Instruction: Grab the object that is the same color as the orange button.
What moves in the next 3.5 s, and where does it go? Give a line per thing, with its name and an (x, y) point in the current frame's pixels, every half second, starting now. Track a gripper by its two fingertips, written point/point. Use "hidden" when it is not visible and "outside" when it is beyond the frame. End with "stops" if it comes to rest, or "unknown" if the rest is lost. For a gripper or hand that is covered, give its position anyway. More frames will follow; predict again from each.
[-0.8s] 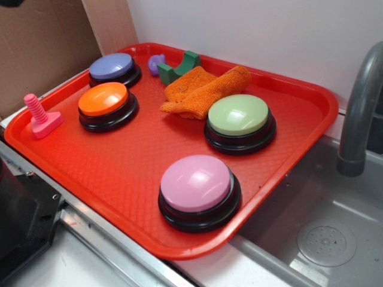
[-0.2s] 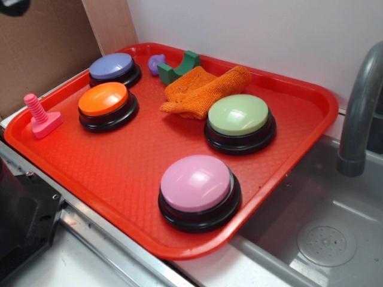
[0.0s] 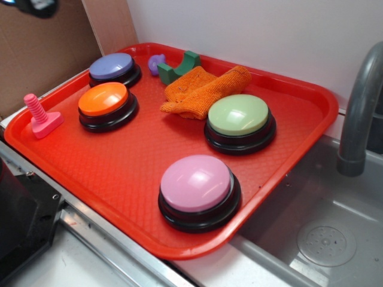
orange cloth: (203, 92) (203, 92) (203, 92) (205, 94) (206, 96) (194, 95) (173, 92) (157, 90)
robot's right gripper: (22, 4)/(51, 12) (95, 34)/(127, 40) (140, 67)/(173, 72) (163, 88)/(194, 94) (181, 95)/(203, 99) (187, 101)/(198, 103) (180, 97)/(188, 99) (127, 48)/(136, 50)

